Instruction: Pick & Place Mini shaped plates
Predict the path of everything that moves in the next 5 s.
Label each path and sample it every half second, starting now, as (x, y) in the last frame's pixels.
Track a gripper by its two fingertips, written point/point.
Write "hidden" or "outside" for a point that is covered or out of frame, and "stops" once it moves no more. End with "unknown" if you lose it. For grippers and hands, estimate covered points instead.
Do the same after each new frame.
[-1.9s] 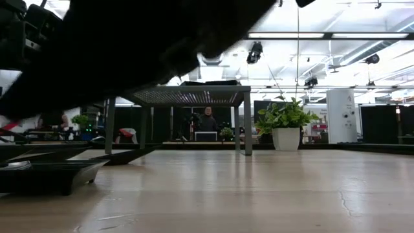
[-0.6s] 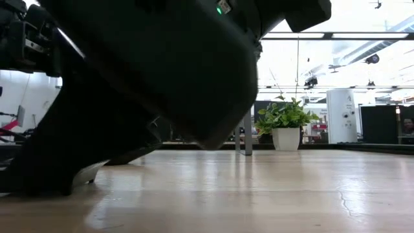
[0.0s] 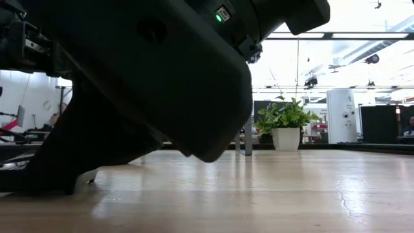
black rectangular mini plate: (44, 177) (40, 172) (76, 125) (116, 84) (168, 65) (191, 55) (192, 68) (193, 75) (193, 79) (193, 82) (193, 83)
robot's right gripper: (35, 176)/(47, 169) (49, 179)/(53, 176) (54, 128)/(54, 128) (131, 83)/(131, 83) (177, 54)/(177, 54) (194, 54)/(194, 54) (199, 71)/(199, 71) (197, 75)/(197, 75) (195, 75)/(193, 72) (195, 73)/(193, 68) (187, 63)/(185, 59)

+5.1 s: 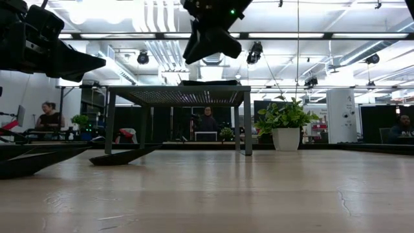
robot's right gripper: (186, 62)/(184, 58) (184, 60)/(182, 56) (184, 60)/(182, 56) (184, 59)/(183, 56) (184, 59)/(183, 56) (172, 45)/(170, 41) (162, 39)/(159, 34) (158, 1)/(154, 4) (217, 23)/(208, 29) (260, 3)/(241, 18) outside

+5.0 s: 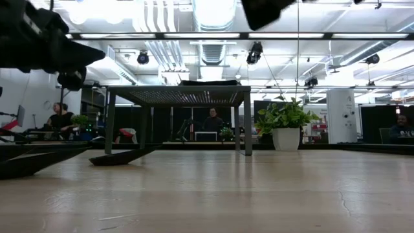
black leaf-shaped mini plate: (123, 157) (123, 157) (123, 157) (123, 157) (123, 157) (123, 157) (123, 157) (123, 157) (127, 156) (125, 127) (136, 72)
robot's left gripper: (98, 63)/(98, 63) (103, 69)/(102, 65) (123, 59)/(120, 48) (153, 76)/(154, 68) (159, 91)/(161, 84) (138, 120)/(138, 115) (127, 142)/(126, 140) (127, 153)/(125, 155) (129, 154)/(128, 154) (124, 125)/(124, 125) (134, 61)/(134, 61)
robot's right gripper: outside (289, 27)/(280, 32) (298, 12)/(286, 19) (329, 18)/(321, 22) (352, 32)/(344, 36) (359, 49)/(351, 53) stops

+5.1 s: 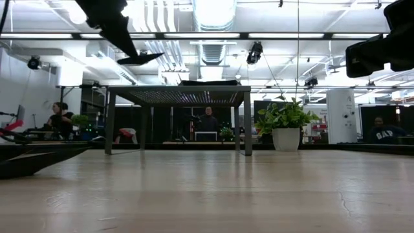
black leaf-shaped mini plate: (138, 60) (137, 79) (144, 88) (145, 90) (146, 91) (143, 115) (142, 141) (152, 151) (155, 153) stops
robot's left gripper: (136, 57)/(136, 57) (135, 78)/(135, 78) (150, 91)/(150, 91) (149, 88)/(149, 88) (150, 87)/(150, 87) (147, 84)/(149, 83) (136, 60)/(137, 54) (140, 88)/(140, 86) (153, 126)/(154, 129) (162, 140)/(164, 144) (165, 144)/(167, 148)

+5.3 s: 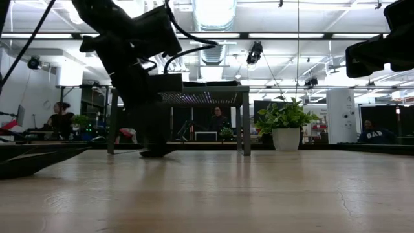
black leaf-shaped mini plate: (157, 153) (157, 153) (156, 152) (161, 146) (151, 97) (151, 87) (151, 81) (152, 90) hidden hidden hidden
robot's left gripper: (168, 142)/(169, 146) (161, 149)/(161, 153) (162, 151)/(162, 151) (164, 144)/(164, 144) (156, 92)/(156, 92) (149, 58)/(149, 58) (151, 80)/(151, 80) (153, 93)/(153, 93) stops

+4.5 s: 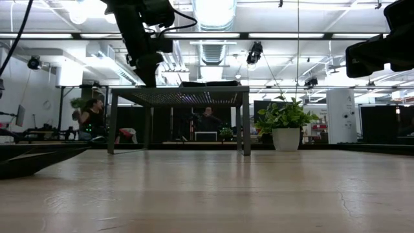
robot's left gripper: (154, 93)/(154, 93) (154, 93)/(154, 93) (153, 92)/(155, 93) (151, 83)/(153, 84) (152, 62)/(154, 61) (145, 37)/(145, 32) (130, 25)/(128, 17) (108, 24)/(104, 13) (92, 32)/(86, 18) (88, 44)/(82, 30) (81, 46)/(74, 32)

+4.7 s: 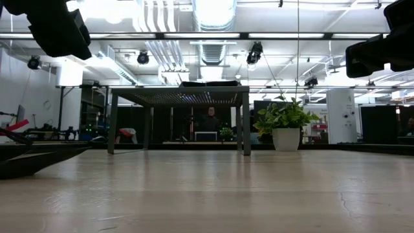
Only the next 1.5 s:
robot's left gripper: (88, 46)/(81, 32) (74, 41)/(66, 26) (45, 46)/(30, 24) (37, 70)/(22, 49)

